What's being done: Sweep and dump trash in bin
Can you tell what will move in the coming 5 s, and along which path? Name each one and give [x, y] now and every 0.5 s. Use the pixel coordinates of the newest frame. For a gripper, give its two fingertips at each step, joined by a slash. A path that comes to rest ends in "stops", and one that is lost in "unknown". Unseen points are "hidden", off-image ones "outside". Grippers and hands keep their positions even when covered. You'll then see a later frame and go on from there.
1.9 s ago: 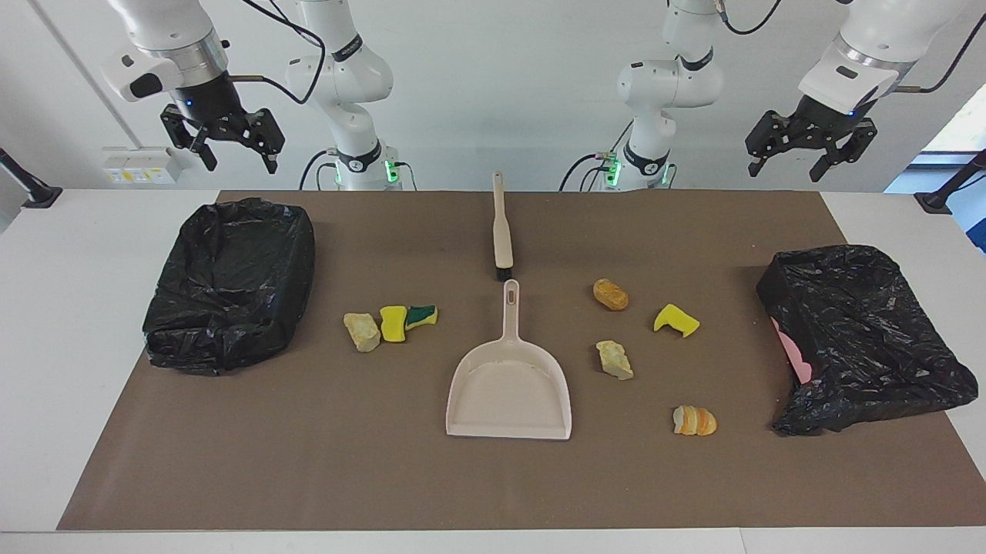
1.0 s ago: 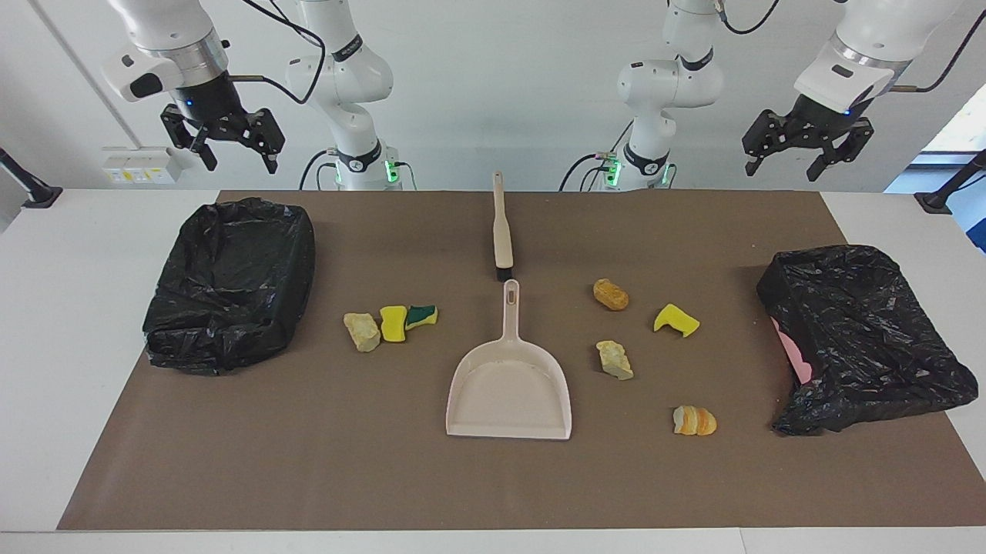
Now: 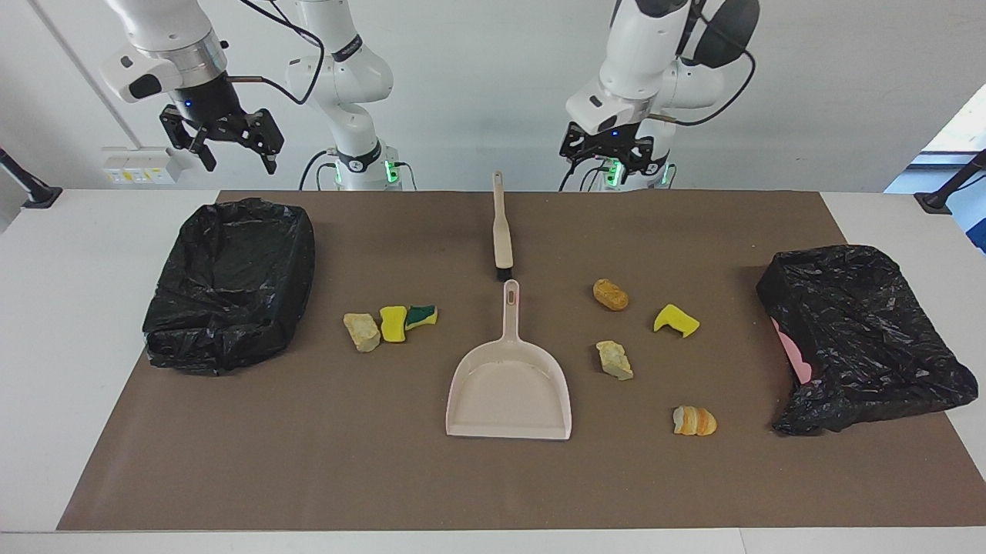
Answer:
beige dustpan: [508, 380] [508, 380] [508, 380] [508, 380] [508, 380] [508, 380] [517, 371] [527, 352] [514, 298] [513, 289] [525, 291]
beige hand brush: [502, 232] [502, 232] [502, 232] [502, 232] hidden hidden [612, 265] [702, 311] [721, 332] [736, 332] [719, 319]
robot's left gripper: [572, 171]/[618, 180] [506, 184]/[546, 189] [488, 191]/[524, 194] [482, 197]/[516, 199] [493, 201]/[505, 202] [529, 194]/[539, 195] [624, 201]/[636, 202] [692, 262]/[705, 264] [718, 285]/[731, 286] [729, 285]/[741, 286] [716, 275]/[727, 276]
robot's right gripper: [215, 167]/[271, 170] [235, 211]/[290, 212] [327, 302]/[377, 301] [413, 299]/[461, 303] [488, 315]/[532, 318] [493, 315]/[532, 314] [502, 314]/[516, 313] [476, 296]/[489, 288] [446, 269]/[451, 257] [455, 273]/[458, 261] [468, 273]/[472, 262]

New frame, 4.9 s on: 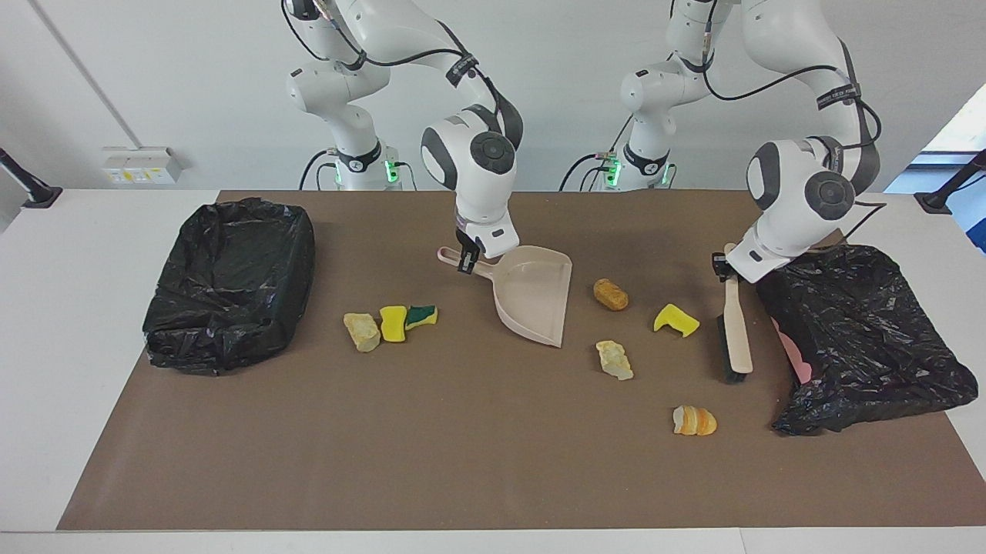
beige hand brush: [735, 325] [669, 302] [598, 279] [574, 279] [608, 301] [695, 359] [749, 400] [721, 394] [663, 361] [622, 320] [619, 311]
brown bread roll: [610, 294] [610, 294] [565, 283] [534, 273] stops
L-shaped yellow sponge piece: [676, 320] [640, 312] [574, 307] [544, 311] stops
pale bread piece: [615, 360] [615, 360] [615, 360] [615, 360] [615, 360] [615, 360] [615, 360] [615, 360] [605, 349] [580, 325] [573, 319]
striped croissant piece: [695, 420] [695, 420] [695, 420] [695, 420] [695, 420] [695, 420] [695, 420] [690, 418] [658, 395] [607, 351] [596, 342]
robot's left gripper: [724, 279]/[736, 280] [661, 258]/[672, 259] [580, 233]/[591, 234] [557, 232]/[568, 233] [645, 279]/[657, 282] [737, 333]/[751, 336] [756, 353]/[770, 357] [735, 345]/[748, 351] [686, 319]/[698, 325] [641, 270]/[651, 276] [656, 272]/[668, 278]

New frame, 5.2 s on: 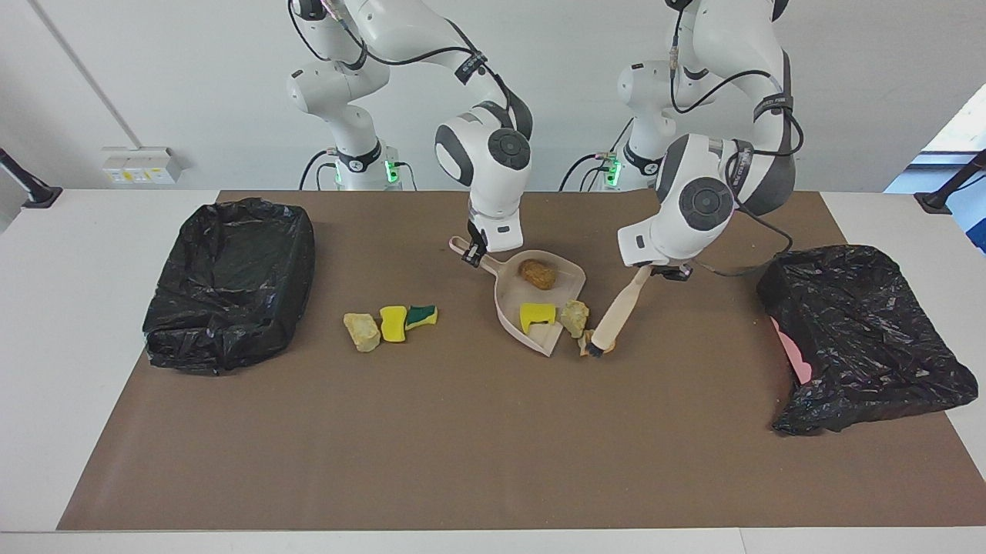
beige dustpan: [532, 295] [532, 295] [532, 295] [532, 295] [527, 298] [405, 288] [295, 270] [203, 249] [178, 236] [168, 220] [189, 193]
beige hand brush: [619, 311] [632, 317] [584, 293] [569, 279] [590, 280] [561, 252] [541, 229] [531, 221] stops
brown bread roll: [538, 274] [538, 274] [536, 271] [533, 269] [528, 272] [413, 256] [312, 237] [225, 221] [240, 220] [261, 216] [267, 214]
L-shaped yellow sponge piece: [538, 315] [538, 315] [516, 300] [515, 294] [513, 297] [384, 287] [277, 269] [188, 251] [210, 259] [231, 265] [234, 278]
pale bread piece: [573, 319] [573, 319] [550, 294] [542, 289] [547, 297] [428, 285] [325, 265] [235, 246] [246, 242] [264, 243] [268, 243]
striped croissant piece: [596, 342] [595, 342] [528, 322] [519, 316] [515, 318] [384, 313] [279, 294] [193, 274] [236, 273] [262, 273] [267, 272]
robot's left gripper: [667, 279]/[678, 284] [649, 274]/[659, 280] [598, 248]/[607, 254] [595, 240]/[604, 246] [597, 231]/[609, 233] [546, 208]/[557, 208] [518, 188]/[528, 187] [516, 190]/[526, 189] [516, 188]/[526, 188] [512, 187]/[536, 186] [529, 211]/[568, 213]
robot's right gripper: [474, 264]/[480, 255] [474, 264]/[480, 255] [474, 264]/[480, 255] [474, 264]/[480, 255] [442, 266]/[449, 256] [334, 246]/[345, 235] [172, 220]/[184, 208] [104, 210]/[114, 198] [94, 205]/[100, 192] [87, 192]/[92, 178] [86, 143]/[93, 130]

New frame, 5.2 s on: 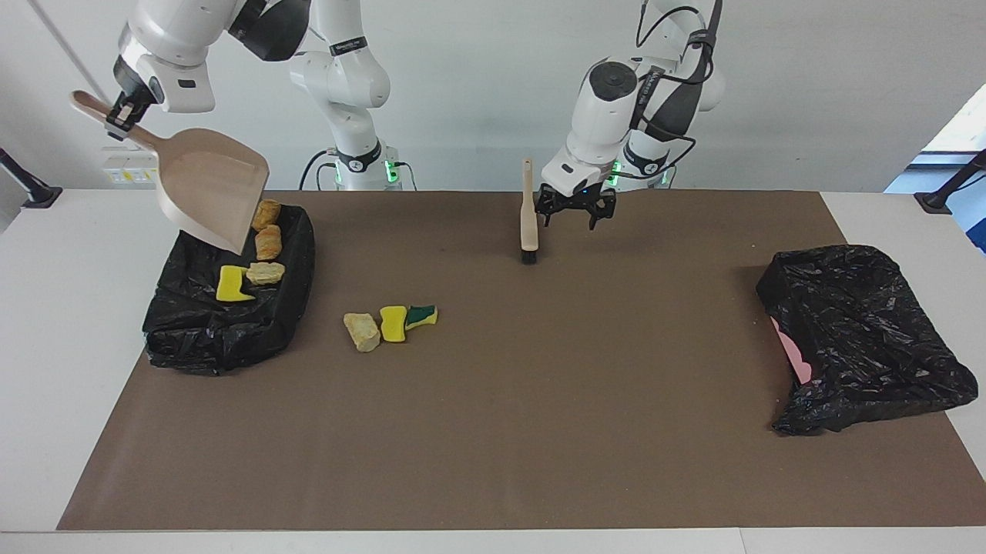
beige dustpan: [202, 182] [307, 222] [367, 260] [420, 303] [492, 359] [519, 376] [532, 380] [541, 377] stops
robot's left gripper: [546, 223]/[587, 226] [608, 220]/[658, 224] [666, 208]/[720, 211] [678, 205]/[733, 208] [686, 206]/[741, 209] [693, 207]/[748, 209] [711, 208]/[766, 208] [716, 204]/[771, 204] [717, 203]/[771, 202] [718, 203]/[773, 202] [708, 203]/[762, 204]
robot's right gripper: [109, 135]/[117, 122] [231, 160]/[244, 152] [342, 208]/[358, 206] [426, 262]/[442, 260] [493, 297]/[508, 296] [510, 309]/[525, 308] [520, 312]/[541, 310] [509, 243]/[551, 237] [513, 178]/[552, 173] [513, 178]/[547, 173] [511, 182]/[541, 178]

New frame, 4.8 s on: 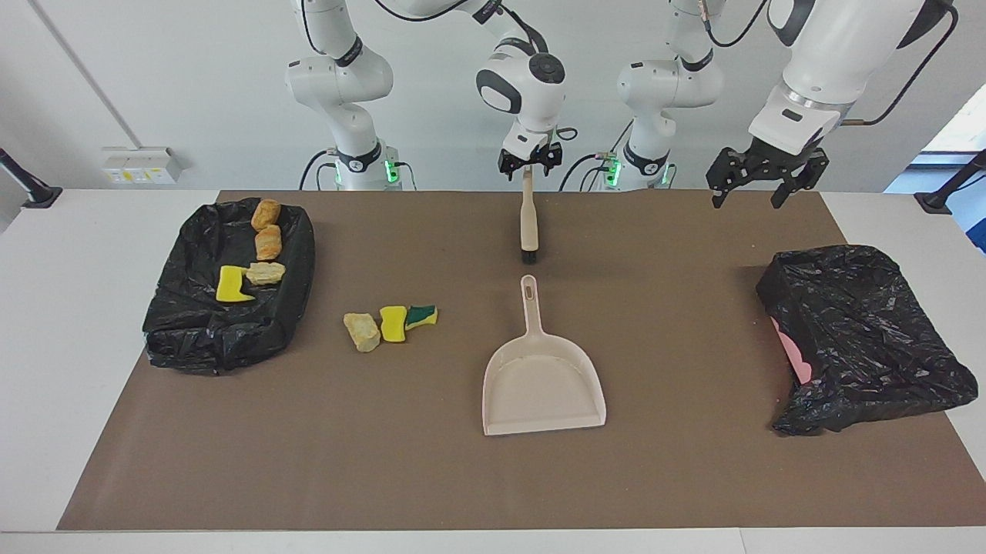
beige dustpan: [542, 376] [542, 376] [542, 376] [542, 376] [542, 376] [542, 376] [542, 376] [544, 380] [557, 362] [554, 343] [556, 326]
beige hand brush: [528, 218] [535, 220] [537, 220] [508, 217] [412, 252] [328, 307] [340, 321] [385, 307] [366, 293] [392, 291] [416, 289]
pale croissant piece: [362, 331] [362, 331] [362, 331] [362, 331] [362, 331] [362, 331] [362, 331] [408, 321] [410, 320] [426, 315] [441, 309]
yellow sponge piece: [393, 323] [393, 323] [393, 323] [393, 323] [393, 323] [393, 323] [393, 323] [433, 311] [434, 311] [447, 303] [462, 296]
green and yellow sponge piece: [421, 317] [421, 317] [421, 317] [421, 317] [421, 317] [421, 317] [421, 317] [456, 299] [458, 299] [470, 291] [482, 284]
robot's left gripper: [717, 202]/[772, 202] [641, 222]/[695, 227] [545, 270]/[592, 276] [524, 301]/[568, 303] [521, 303]/[563, 303] [513, 303]/[554, 303] [525, 307]/[542, 307] [545, 305]/[559, 307] [595, 284]/[608, 291] [610, 281]/[619, 292] [610, 278]/[616, 288]
robot's right gripper: [510, 180]/[542, 176] [518, 186]/[534, 184] [521, 188]/[531, 187] [468, 176]/[479, 176] [378, 209]/[390, 209] [303, 264]/[316, 262] [327, 279]/[339, 277] [377, 264]/[388, 262] [344, 245]/[357, 244] [353, 257]/[365, 254] [402, 244]/[413, 241]

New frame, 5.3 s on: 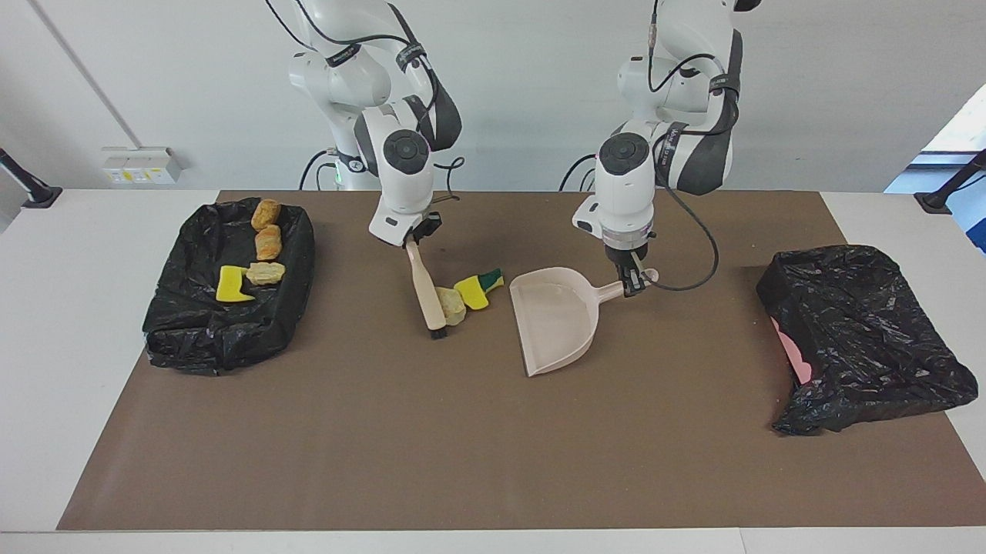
beige dustpan: [562, 317] [582, 300] [566, 274] [562, 272] [562, 274] [563, 279] [565, 282] [568, 282] [581, 284] [613, 286] [653, 289]
beige hand brush: [425, 286] [422, 288] [469, 286] [491, 286] [503, 285] [474, 288] [487, 294] [526, 259] [496, 250] [485, 238] [498, 226]
pale croissant piece: [450, 306] [450, 306] [492, 306] [516, 306] [518, 306] [478, 318] [496, 307] [547, 281] [556, 283] [585, 286] [626, 289]
yellow sponge piece: [471, 292] [471, 292] [511, 288] [521, 282] [538, 281] [542, 287] [552, 288] [574, 285] [583, 288] [615, 290] [658, 292]
green and yellow sponge piece: [490, 280] [490, 280] [514, 269] [534, 260] [544, 259] [545, 265] [552, 266] [566, 262] [579, 264] [610, 266] [649, 268]
robot's left gripper: [625, 283]/[630, 294] [643, 264]/[647, 276] [624, 244]/[628, 254] [620, 241]/[625, 252] [618, 242]/[624, 251] [622, 244]/[629, 253] [622, 244]/[628, 253] [622, 244]/[629, 253] [630, 253]/[634, 263] [696, 260]/[701, 272] [804, 236]/[815, 247]
robot's right gripper: [404, 245]/[415, 242] [403, 245]/[414, 242] [452, 250]/[463, 247] [500, 251]/[511, 248] [475, 234]/[486, 230] [429, 268]/[439, 264] [470, 257]/[480, 252] [513, 215]/[524, 210] [468, 217]/[480, 214] [483, 188]/[494, 188] [485, 189]/[495, 189]

